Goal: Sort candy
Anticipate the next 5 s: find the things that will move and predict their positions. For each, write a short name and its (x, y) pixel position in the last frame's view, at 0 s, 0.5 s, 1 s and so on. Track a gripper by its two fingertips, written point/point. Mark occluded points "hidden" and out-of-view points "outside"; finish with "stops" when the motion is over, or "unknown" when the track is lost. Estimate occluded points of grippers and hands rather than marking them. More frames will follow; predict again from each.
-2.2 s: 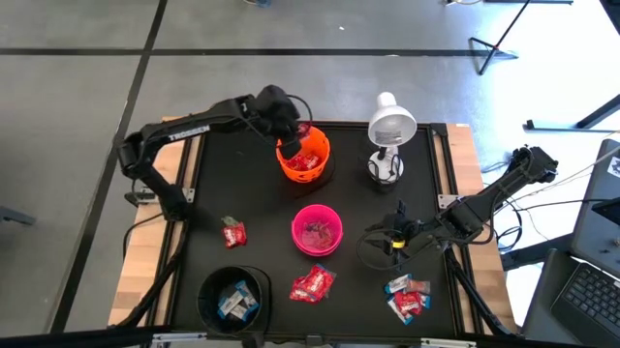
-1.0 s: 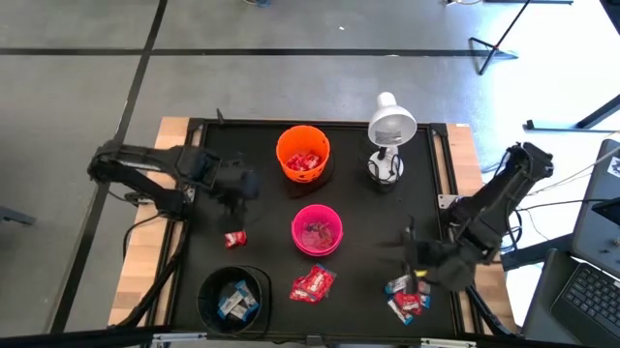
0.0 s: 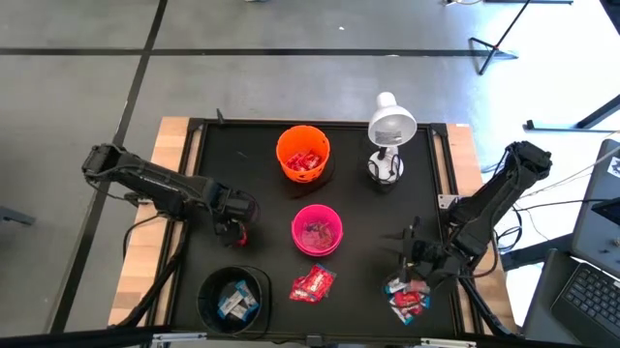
left gripper: (225, 228)/(236, 232) (226, 225)/(236, 229) (227, 223)/(236, 226) (229, 224)/(236, 226) (231, 224)/(236, 225) (240, 220)/(243, 221) (258, 208)/(261, 209) (297, 213)/(299, 215) (311, 214)/(317, 219) (279, 211)/(289, 218) (253, 215)/(263, 221)

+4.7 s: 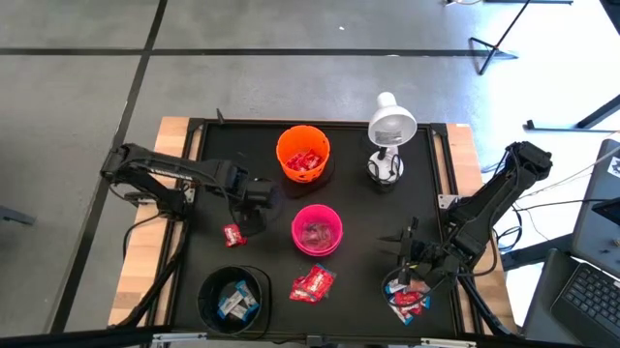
red candy packet: (234, 234) hidden hidden hidden hidden hidden (291, 141) (302, 148) (302, 158) stops
left gripper: (258, 210)/(269, 217) (249, 218)/(259, 224) (241, 226)/(248, 231) (232, 234)/(237, 239) (252, 198)/(255, 203) (271, 163)/(273, 167) (289, 141)/(291, 146) (300, 138)/(301, 147) (299, 137)/(295, 155) (285, 163)/(279, 183) (279, 186)/(276, 206)
right gripper: (376, 239)/(375, 250) (376, 239)/(375, 250) (376, 239)/(375, 250) (376, 239)/(375, 250) (376, 239)/(375, 250) (376, 239)/(375, 250) (375, 238)/(374, 250) (374, 237)/(373, 250) (379, 253)/(381, 264) (397, 273)/(400, 285) (406, 280)/(408, 292)

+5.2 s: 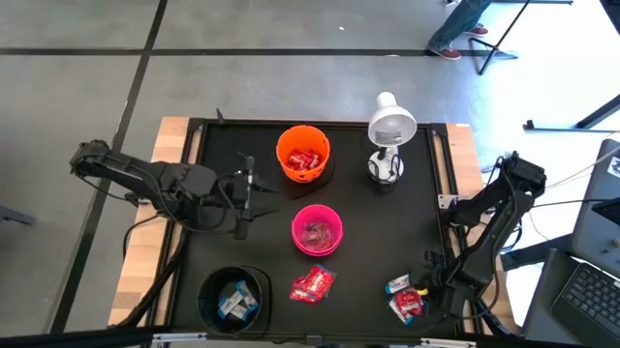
pink clear-wrapped candy: (412, 289) (410, 288) (410, 287) (384, 266) (351, 240) (324, 222) (321, 231) stops
right gripper: (407, 281)/(409, 293) (406, 284)/(407, 291) (407, 284)/(408, 289) (383, 264)/(384, 268) (353, 239)/(353, 243) (335, 221)/(335, 226) (360, 234)/(362, 244) (376, 251)/(379, 261) (393, 267)/(396, 278) (404, 278)/(407, 287) (406, 281)/(407, 286)

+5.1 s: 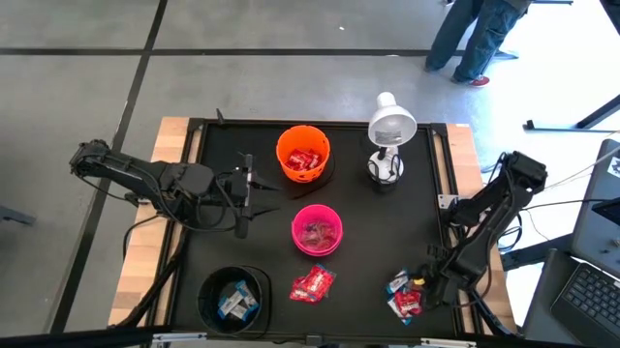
pink clear-wrapped candy: (410, 284) (379, 255) (339, 232) (327, 224) (324, 227) (319, 234) stops
right gripper: (406, 281)/(407, 285) (383, 253)/(383, 257) (344, 229)/(344, 232) (331, 220)/(331, 224) (328, 218)/(329, 224) (340, 219)/(343, 231) (371, 238)/(374, 249) (389, 266)/(393, 277) (391, 273)/(398, 283) stops

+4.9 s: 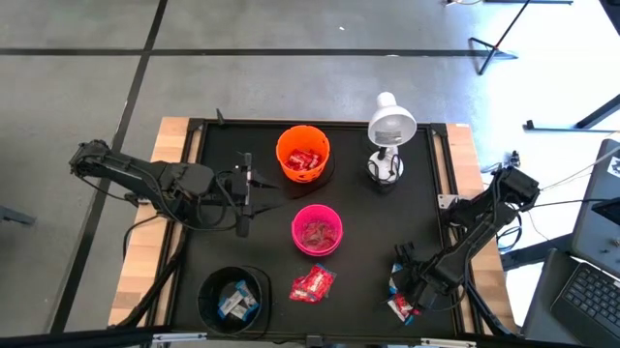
blue and white candy bar: (395, 278) (389, 273) (385, 270) (378, 268) (376, 267) (373, 266) (368, 262) (361, 259) (349, 251) (337, 242) (330, 241)
left gripper: (279, 188)/(279, 206) (279, 188)/(279, 206) (279, 188)/(279, 206) (294, 196)/(293, 214) (296, 197)/(294, 214) (297, 197)/(295, 215) (297, 197)/(295, 215) (301, 202)/(299, 220) (310, 214)/(307, 232) (318, 226)/(315, 245) (323, 231)/(320, 250)
right gripper: (391, 276)/(396, 282) (388, 273)/(391, 276) (386, 270)/(387, 274) (383, 264)/(384, 268) (380, 264)/(381, 269) (377, 263)/(379, 270) (372, 259)/(374, 269) (367, 256)/(368, 261) (356, 245)/(357, 250) (345, 234)/(346, 238) (339, 232)/(340, 236)

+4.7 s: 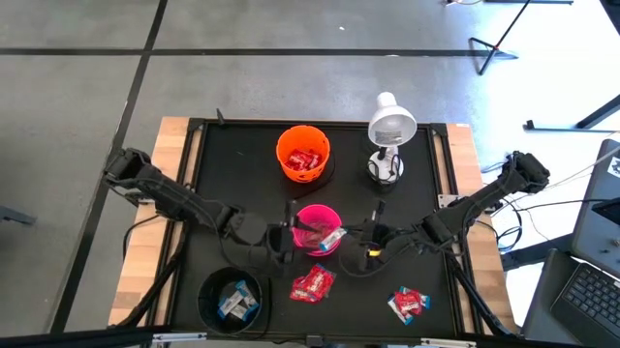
blue and white candy bar: (332, 239) (329, 242) (326, 245) (324, 248) (322, 247) (307, 239) (264, 261) (227, 291) (218, 301) (222, 302) (231, 288)
left gripper: (322, 231)/(319, 250) (325, 231)/(321, 250) (328, 231)/(322, 250) (329, 234)/(325, 248) (327, 240)/(325, 243) (312, 233)/(312, 237) (268, 255)/(269, 259) (231, 285)/(231, 289) (222, 294)/(221, 304) (226, 293)/(223, 309) (241, 279)/(237, 296)
right gripper: (341, 230)/(342, 234) (338, 233)/(339, 237) (335, 236)/(336, 240) (333, 238)/(334, 242) (333, 238)/(334, 244) (334, 235)/(335, 249) (342, 232)/(341, 249) stops

